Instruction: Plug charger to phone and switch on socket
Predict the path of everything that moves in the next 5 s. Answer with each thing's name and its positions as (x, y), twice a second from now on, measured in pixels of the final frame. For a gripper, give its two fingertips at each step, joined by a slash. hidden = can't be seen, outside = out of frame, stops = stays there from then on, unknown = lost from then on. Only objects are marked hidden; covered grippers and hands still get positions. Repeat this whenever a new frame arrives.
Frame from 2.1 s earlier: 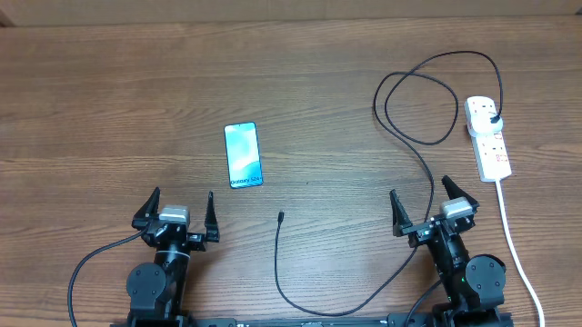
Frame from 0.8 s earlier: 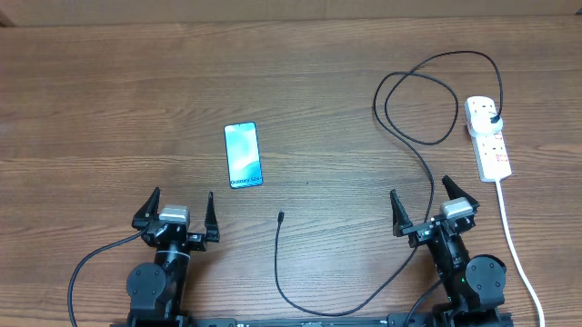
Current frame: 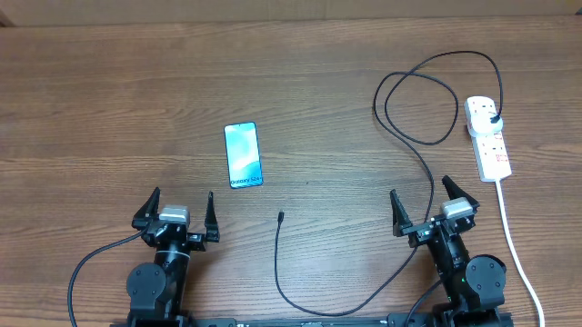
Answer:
robot's left gripper: (160, 190)/(210, 194) (159, 189)/(209, 193) (155, 190)/(205, 192) (136, 184)/(193, 186) (109, 123)/(179, 128) (154, 90)/(205, 84) (218, 113)/(218, 113) (224, 130)/(264, 126) (218, 132)/(263, 126) (223, 149)/(264, 143) (226, 158)/(265, 152)

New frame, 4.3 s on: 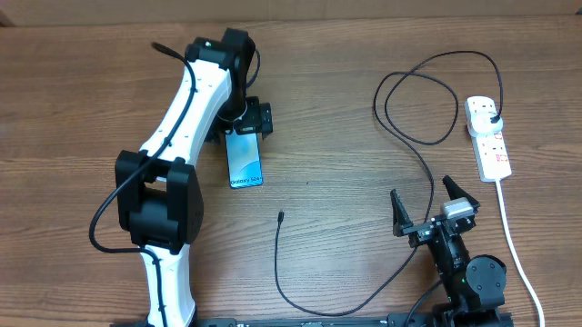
blue-screen smartphone: (244, 155) (244, 155) (244, 155) (244, 155) (244, 155) (244, 155) (242, 156) (241, 157) (241, 159) (241, 167) (270, 148)
robot's left gripper: (221, 141)/(263, 136) (225, 155)/(265, 149) (225, 159)/(264, 154) (222, 158)/(261, 154) (222, 158)/(261, 154) (222, 158)/(261, 154) (227, 158)/(257, 154) (224, 159)/(259, 155) (227, 159)/(256, 155) (226, 171)/(255, 165) (263, 146)/(286, 131)

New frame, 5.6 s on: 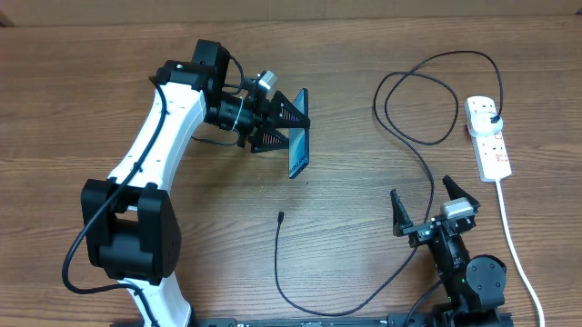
blue-screen smartphone: (298, 134) (298, 139) (295, 158) (295, 165) (301, 154) (301, 154) (297, 160) (272, 167) (262, 167) (262, 163) (273, 159)
robot's left gripper: (292, 141)/(307, 123) (291, 149)/(306, 130) (287, 170)/(304, 145) (287, 179)/(304, 149) (297, 167)/(307, 131) (297, 167)/(307, 129) (293, 170)/(307, 136) (256, 177)/(282, 159) (249, 174)/(276, 161) (249, 168)/(277, 158) (260, 162)/(287, 154)
robot's right gripper: (395, 192)/(444, 178) (395, 192)/(444, 178) (395, 192)/(444, 178) (395, 192)/(444, 178) (395, 192)/(444, 178) (395, 192)/(444, 178) (395, 192)/(444, 178) (395, 192)/(444, 178) (394, 193)/(441, 178) (393, 199)/(432, 183) (392, 194)/(433, 188)

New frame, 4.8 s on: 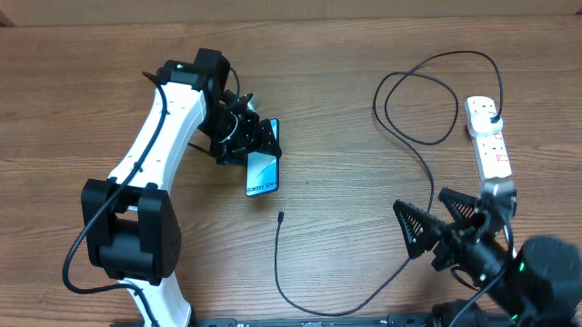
blue-screen smartphone: (263, 158) (289, 160) (300, 159) (307, 158) (308, 157) (313, 156) (326, 126) (322, 119) (321, 115) (312, 135) (307, 178)
robot's left gripper: (251, 163)/(279, 154) (278, 163)/(304, 156) (293, 161)/(317, 152) (297, 162)/(321, 154) (298, 162)/(323, 153) (301, 162)/(326, 154) (315, 120)/(318, 120) (327, 114)/(328, 113) (328, 113)/(328, 113) (324, 122)/(324, 122) (311, 180)/(311, 180)
robot's right gripper: (399, 203)/(440, 191) (373, 185)/(398, 183) (340, 187)/(363, 190) (305, 184)/(322, 187) (307, 177)/(318, 180) (315, 177)/(315, 177) (327, 143)/(327, 143) (320, 144)/(320, 144) (320, 146)/(322, 146) (344, 133)/(355, 141) (390, 150)/(420, 173)

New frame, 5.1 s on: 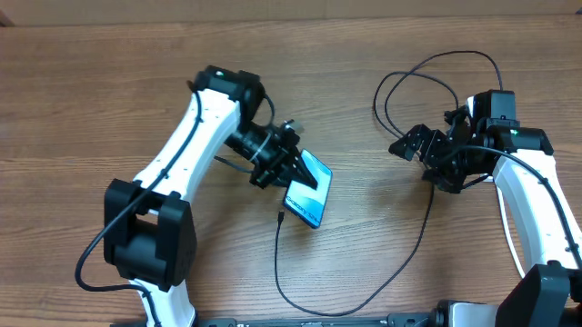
blue-screen smartphone: (307, 188) (318, 195) (323, 196) (326, 198) (326, 198) (326, 198) (326, 198) (326, 198) (326, 198) (321, 200) (302, 184)
robot's left gripper: (315, 187)/(315, 187) (324, 195)/(325, 194) (325, 194)/(325, 194) (329, 197)/(329, 197) (329, 197)/(329, 197) (329, 197)/(329, 197) (329, 197)/(329, 197) (329, 197)/(329, 197) (329, 197)/(329, 197) (321, 197)/(322, 197) (312, 189)/(313, 189)

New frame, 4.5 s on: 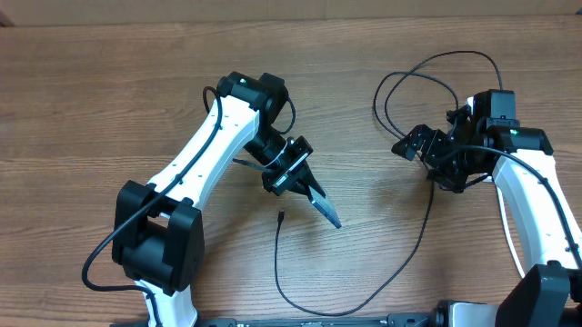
blue-screen smartphone: (321, 200) (302, 184) (282, 168) (264, 155) (256, 154) stops
robot's left gripper: (321, 197)/(322, 197) (312, 189)/(313, 189) (291, 164)/(291, 164) (267, 153)/(268, 153) (259, 152)/(260, 152) stops
robot's right gripper: (395, 150)/(427, 172) (395, 148)/(427, 170) (394, 165)/(394, 165) (334, 176)/(334, 176) (316, 172)/(319, 173) (310, 176)/(313, 176) (304, 182)/(313, 183) (294, 191)/(305, 191) (283, 196)/(305, 196) (280, 200)/(306, 200) (279, 203)/(307, 203)

